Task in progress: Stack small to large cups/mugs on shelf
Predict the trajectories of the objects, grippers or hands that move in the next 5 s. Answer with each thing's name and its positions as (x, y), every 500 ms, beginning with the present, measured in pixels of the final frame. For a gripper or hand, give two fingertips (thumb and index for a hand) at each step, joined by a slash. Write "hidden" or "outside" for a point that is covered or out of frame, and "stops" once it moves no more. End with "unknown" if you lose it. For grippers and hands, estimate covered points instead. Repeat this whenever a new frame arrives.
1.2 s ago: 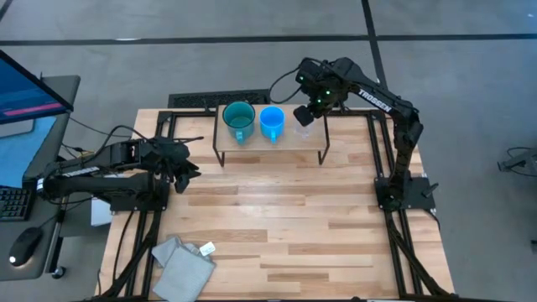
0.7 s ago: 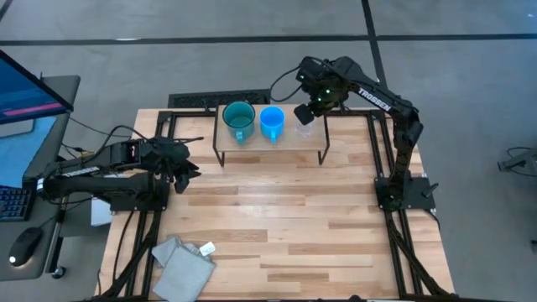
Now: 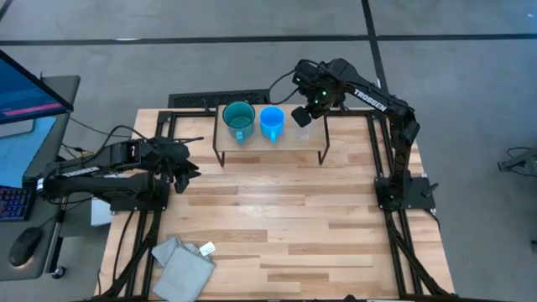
robot's left gripper: (199, 169)/(200, 174) (199, 169)/(200, 174) (199, 169)/(200, 174) (199, 169)/(200, 174) (199, 169)/(200, 174) (203, 161)/(205, 166) (189, 146)/(191, 151) (189, 145)/(191, 150) (200, 145)/(202, 150) (197, 145)/(199, 149) (203, 149)/(205, 153)
robot's right gripper: (312, 118)/(312, 118) (311, 119)/(312, 119) (311, 120)/(313, 118) (309, 116)/(311, 114) (304, 102)/(307, 100) (324, 105)/(325, 104) (335, 121)/(335, 120) (334, 145)/(334, 145) (339, 150)/(339, 150) stops

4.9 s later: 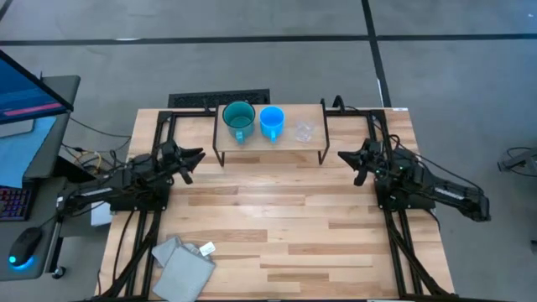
human hand: outside outside outside outside outside outside outside outside (1, 275)/(11, 261) (4, 255)/(17, 239) (5, 252)/(19, 237)

